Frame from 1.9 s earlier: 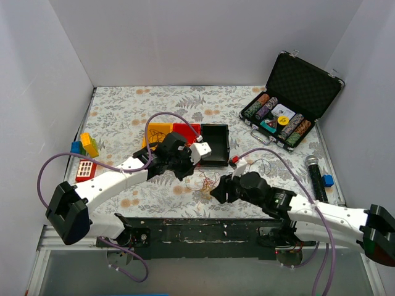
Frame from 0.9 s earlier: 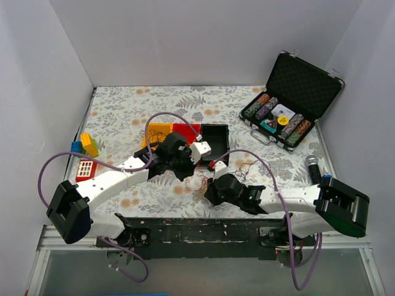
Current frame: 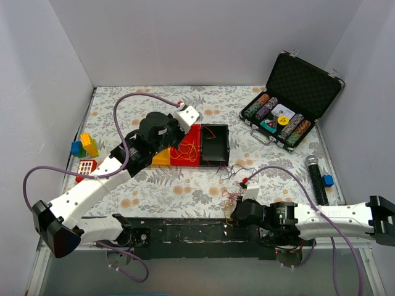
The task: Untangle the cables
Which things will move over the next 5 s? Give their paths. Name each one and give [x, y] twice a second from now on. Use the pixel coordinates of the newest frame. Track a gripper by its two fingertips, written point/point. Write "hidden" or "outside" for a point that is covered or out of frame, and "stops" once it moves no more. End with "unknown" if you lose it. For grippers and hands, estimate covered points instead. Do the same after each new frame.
thin yellow cable: [230, 207] [225, 185] [226, 183] [217, 179] [207, 173] [203, 171] [218, 168] [238, 165] [251, 158] [252, 160] [250, 162]
thin red cable: [211, 154] [207, 168] [209, 162] [203, 171] [199, 174] [198, 175] [200, 174] [199, 176] [200, 150] [212, 142] [221, 133]
thin red cable: [228, 184] [207, 176] [207, 176] [195, 179] [193, 179] [193, 179] [195, 179] stops
robot's left gripper: [186, 128]/[187, 129] [186, 149]/[187, 151] [191, 150]/[191, 151] [186, 156]/[193, 174] [198, 162]/[201, 186] [206, 173]/[206, 176] [199, 176]/[199, 177] [186, 175]/[186, 176] [182, 164]/[183, 166] [205, 144]/[205, 145] [209, 135]/[210, 136]
robot's right gripper: [232, 215]/[232, 215] [229, 188]/[229, 188] [229, 187]/[229, 187] [222, 185]/[222, 185] [211, 177]/[211, 177] [207, 176]/[207, 176] [223, 170]/[223, 170] [248, 162]/[248, 162] [262, 157]/[262, 157] [255, 163]/[255, 163] [255, 165]/[255, 165]

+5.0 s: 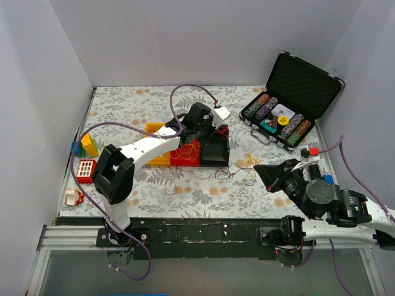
thin yellow cable: [250, 162] [250, 162] [242, 164] [211, 162] [185, 142] [186, 150] stops
thin red cable: [222, 133] [218, 139] [215, 142] [214, 142] hidden hidden hidden [214, 142] stops
thin red cable: [196, 178] [196, 178] [196, 178] [196, 178] [196, 178] [196, 178] [196, 178] [196, 178] [196, 178] [196, 178] [206, 189]
thin purple cable: [224, 174] [224, 174] [224, 174] [224, 174] [224, 174] [224, 174] [224, 174] [224, 174] [226, 174] [225, 175] [226, 191]
thin black cable: [243, 175] [243, 175] [243, 175] hidden [243, 175] [243, 175] [243, 175] [243, 175] [243, 175] [241, 175] [237, 198]
robot's left gripper: [209, 136]/[210, 137] [208, 144]/[211, 146] [201, 135]/[217, 144] [155, 89]/[176, 92] [153, 113]/[172, 118] [157, 126]/[172, 137] [185, 165]/[190, 184] [206, 170]/[208, 189] [212, 166]/[214, 182] [214, 179]/[214, 181] [217, 187]/[216, 188]
robot's right gripper: [255, 165]/[255, 165] [255, 166]/[255, 166] [251, 167]/[251, 167] [215, 162]/[215, 162] [184, 134]/[184, 134] [186, 141]/[197, 136] [220, 179]/[232, 176] [230, 170]/[242, 169] [238, 169]/[249, 169] [239, 168]/[251, 169] [237, 175]/[248, 175]

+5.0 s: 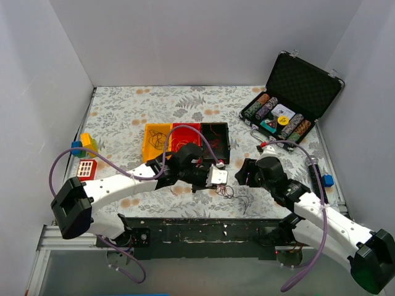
thin red cable: [207, 189] [209, 187] [214, 191] [216, 191] [217, 184] [216, 181] [218, 177] [216, 171] [214, 174] stops
thin purple cable: [226, 192] [223, 189] [219, 192] [218, 192] [218, 184] [218, 180] [220, 177] [219, 172] [215, 175] stops
thin black cable: [236, 199] [231, 198] [222, 202] [222, 203] [228, 196] [230, 192] [233, 190] [231, 184] [219, 187] [213, 188] [215, 189]
robot's left gripper: [216, 187]/[216, 189] [212, 186]/[212, 188] [212, 184]/[212, 186] [213, 181]/[213, 182] [213, 175]/[213, 176] [211, 175]/[210, 177] [211, 170]/[210, 171] stops
robot's right gripper: [236, 175]/[247, 175] [229, 178]/[238, 176] [227, 183]/[233, 176] [225, 188]/[229, 181] [224, 185]/[226, 181] [228, 179]/[228, 179] [234, 176]/[234, 176] [237, 172]/[240, 169] [228, 173]/[232, 167] [222, 167]/[225, 161] [220, 170]/[221, 168]

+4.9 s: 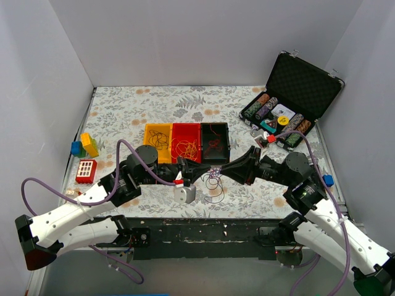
thin red cable: [213, 176] [217, 173] [224, 168] [233, 166] [191, 190] [194, 190] [205, 182] [206, 184] [206, 182] [208, 181] [210, 178]
thin purple cable: [214, 178] [218, 176] [226, 172] [229, 172] [193, 194] [195, 193] [207, 183] [209, 186] [209, 184] [210, 181] [212, 178]
thin black cable: [214, 189] [220, 185] [230, 179] [231, 184] [196, 202] [197, 200] [213, 187] [212, 190] [212, 190] [213, 186] [216, 183]
robot's left gripper: [211, 167]/[211, 169] [211, 168]/[211, 169] [209, 168]/[208, 170] [204, 172]/[204, 173] [196, 177]/[196, 179] [198, 175]/[198, 176] [204, 171]/[204, 172] [209, 168]/[209, 169] [211, 165]/[211, 166] stops
robot's right gripper: [220, 170]/[221, 167] [221, 169]/[221, 169] [247, 155]/[247, 155] [271, 148]/[271, 148] [289, 142]/[289, 142] [256, 153]/[256, 153] [223, 169]/[229, 161] [210, 179]/[214, 169] [206, 168]/[207, 167] [213, 175]/[217, 168] [218, 174]/[222, 169]

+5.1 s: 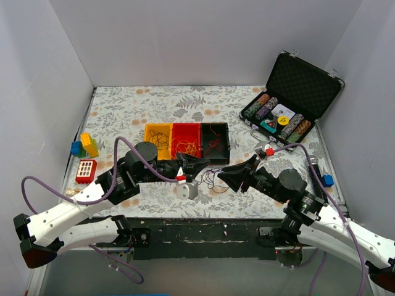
thin red cable: [210, 178] [206, 178] [209, 174] [213, 171] [207, 186] [199, 196] [199, 196] [201, 191] [204, 191] [206, 191] [206, 194]
thin purple cable: [212, 178] [207, 179] [212, 174] [218, 169] [217, 176] [216, 183] [216, 184] [217, 174] [222, 164] [212, 138] [207, 131]
thin black cable: [217, 183] [209, 184] [214, 179] [222, 175] [221, 180] [219, 187] [218, 189] [223, 186] [223, 187] [223, 189] [223, 192]
robot's left gripper: [211, 162]/[210, 163] [211, 161]/[210, 163] [210, 162]/[209, 163] [204, 168]/[204, 173] [208, 157]/[208, 178] [213, 176]/[212, 183] [214, 179]/[214, 181] [214, 165]/[214, 166] [210, 140]/[211, 142] [186, 98]/[187, 99] [164, 63]/[166, 64]
robot's right gripper: [218, 174]/[222, 169] [211, 173]/[214, 169] [214, 167]/[214, 167] [225, 161]/[225, 161] [218, 171]/[218, 171] [217, 177]/[217, 177] [217, 178]/[217, 178] [227, 179]/[227, 179] [231, 184]/[231, 184] [234, 186]/[234, 186] [237, 190]/[237, 190]

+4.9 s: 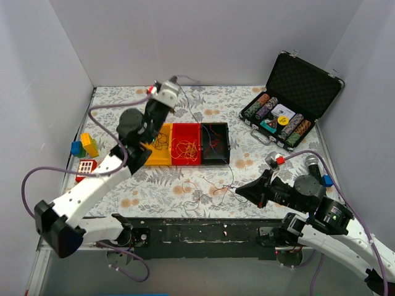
thin red cable: [206, 193] [202, 199] [201, 197] [205, 194] [204, 190] [199, 131] [205, 95] [212, 99] [215, 118] [213, 132] [211, 139]
thin purple cable: [209, 132] [199, 123] [222, 195] [221, 194] [221, 187] [212, 143] [217, 112] [222, 111] [222, 123] [219, 135] [216, 142]
thin black cable: [224, 191] [216, 199] [218, 198] [219, 199] [220, 196] [213, 150] [217, 122] [222, 122] [222, 131] [219, 139] [217, 145]
robot's left gripper: [174, 76]/[176, 77] [156, 51]/[158, 52] [191, 99]/[200, 128] [207, 149]/[204, 166] [212, 160]/[207, 180] [155, 78]/[181, 90] [132, 75]/[160, 82] [133, 80]/[161, 90] [140, 85]/[165, 97] [148, 89]/[162, 97] [149, 90]/[173, 103]
robot's right gripper: [236, 190]/[236, 190] [237, 191]/[237, 191] [228, 187]/[228, 187] [224, 180]/[224, 180] [222, 177]/[222, 177] [210, 108]/[210, 108] [219, 64]/[219, 64] [225, 63]/[225, 63] [226, 93]/[226, 93] [220, 117]/[220, 117] [210, 135]/[224, 132]

